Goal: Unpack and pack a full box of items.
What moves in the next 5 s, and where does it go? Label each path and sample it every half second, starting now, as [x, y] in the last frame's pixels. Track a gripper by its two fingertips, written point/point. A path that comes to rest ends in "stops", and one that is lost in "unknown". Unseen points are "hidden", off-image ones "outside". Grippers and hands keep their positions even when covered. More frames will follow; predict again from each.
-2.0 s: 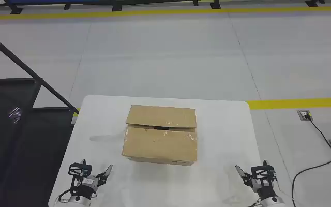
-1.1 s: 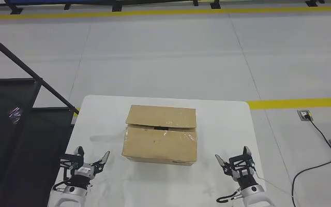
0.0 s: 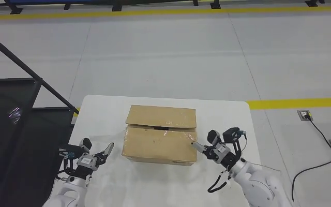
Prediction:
robot's left gripper: [84, 139]/[114, 144] [86, 138]/[115, 143] [88, 137]/[115, 142] [87, 134]/[113, 138] [90, 131]/[114, 136] [104, 138]/[126, 155] [109, 149]/[128, 173] [110, 150]/[129, 175] [111, 150]/[130, 173] [113, 152]/[132, 175] [113, 153]/[133, 177]
robot's right gripper: [191, 145]/[211, 133] [193, 143]/[209, 133] [190, 139]/[199, 133] [196, 139]/[195, 133] [199, 166]/[194, 148] [194, 186]/[190, 160] [198, 178]/[192, 158] [200, 140]/[192, 143] [191, 127]/[186, 139] [190, 105]/[185, 119] [187, 83]/[185, 97]

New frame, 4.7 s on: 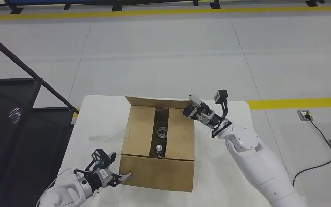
robot's left gripper: [113, 152]/[132, 175] [113, 154]/[132, 177] [114, 155]/[133, 178] [110, 152]/[130, 176] [90, 146]/[114, 157] [105, 142]/[128, 151] [102, 144]/[125, 153] [95, 147]/[119, 158] [103, 145]/[127, 163] [111, 137]/[134, 153] [102, 136]/[127, 148]
robot's right gripper: [191, 95]/[185, 109] [184, 80]/[186, 94] [181, 84]/[188, 97] [173, 88]/[173, 100] [156, 115]/[162, 126] [153, 111]/[159, 124] [148, 112]/[157, 125] [146, 111]/[153, 124] [140, 109]/[144, 121] [132, 113]/[135, 121] [135, 117]/[136, 123]

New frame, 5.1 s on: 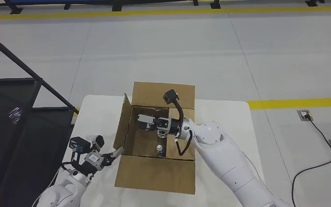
robot's left gripper: [99, 137]/[124, 148] [86, 143]/[111, 151] [86, 145]/[110, 151] [83, 145]/[108, 152] [88, 145]/[113, 162] [127, 139]/[151, 164] [131, 144]/[157, 172] [81, 151]/[108, 165] [74, 156]/[100, 171] [85, 151]/[111, 169] [92, 137]/[117, 151]
robot's right gripper: [140, 117]/[140, 121] [168, 126]/[164, 124] [182, 134]/[177, 128] [188, 130]/[182, 125] [190, 145]/[182, 131] [216, 168]/[206, 144] [218, 168]/[206, 145] [158, 151]/[166, 139] [131, 140]/[149, 134] [111, 141]/[132, 132] [90, 139]/[117, 127]

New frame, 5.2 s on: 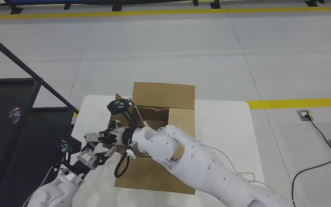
robot's left gripper: [93, 134]/[118, 147] [80, 136]/[104, 145] [84, 141]/[108, 146] [85, 141]/[110, 145] [78, 135]/[106, 142] [107, 130]/[134, 150] [140, 127]/[162, 145] [147, 129]/[167, 143] [161, 130]/[179, 136] [172, 131]/[186, 136] [183, 125]/[196, 134]
robot's right gripper: [85, 138]/[113, 126] [88, 148]/[110, 132] [121, 156]/[130, 133] [121, 156]/[130, 133] [124, 163]/[133, 133] [156, 163]/[161, 130] [194, 163]/[192, 133] [199, 155]/[193, 128] [220, 155]/[209, 130] [222, 157]/[212, 132] [229, 151]/[219, 126]

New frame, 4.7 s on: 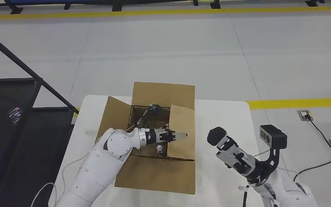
robot's left gripper: [173, 128]/[187, 135] [190, 124]/[206, 134] [204, 130]/[226, 136] [209, 129]/[232, 135] [174, 111]/[192, 118] [109, 123]/[115, 130] [107, 125]/[114, 133] [92, 127]/[88, 130] stops
robot's right gripper: [220, 155]/[211, 131] [242, 155]/[231, 127] [276, 166]/[257, 136] [276, 166]/[257, 136] [228, 156]/[233, 126] [158, 142]/[183, 120] [154, 143]/[180, 121] [159, 147]/[178, 122] [167, 145]/[187, 124] [170, 142]/[185, 129] [171, 132]/[176, 127]

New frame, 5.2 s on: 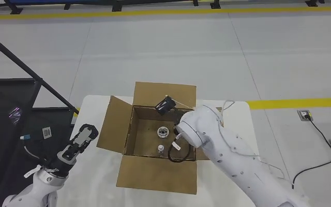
dark spray can: hidden [241, 120] [239, 130] [238, 138] hidden hidden [238, 138] stops
small clear bottle with white cap: [161, 151] [161, 151] [161, 151] [161, 151] [161, 151] [161, 151] hidden hidden hidden hidden [244, 141]
robot's right gripper: [176, 127]/[183, 122] [240, 118]/[250, 118] [239, 129]/[247, 130] [237, 135]/[245, 136] [231, 130]/[258, 135] [212, 114]/[249, 110] [151, 145]/[177, 125] [147, 151]/[174, 136] [154, 152]/[168, 144] [167, 127]/[173, 124] [243, 132]/[251, 132]

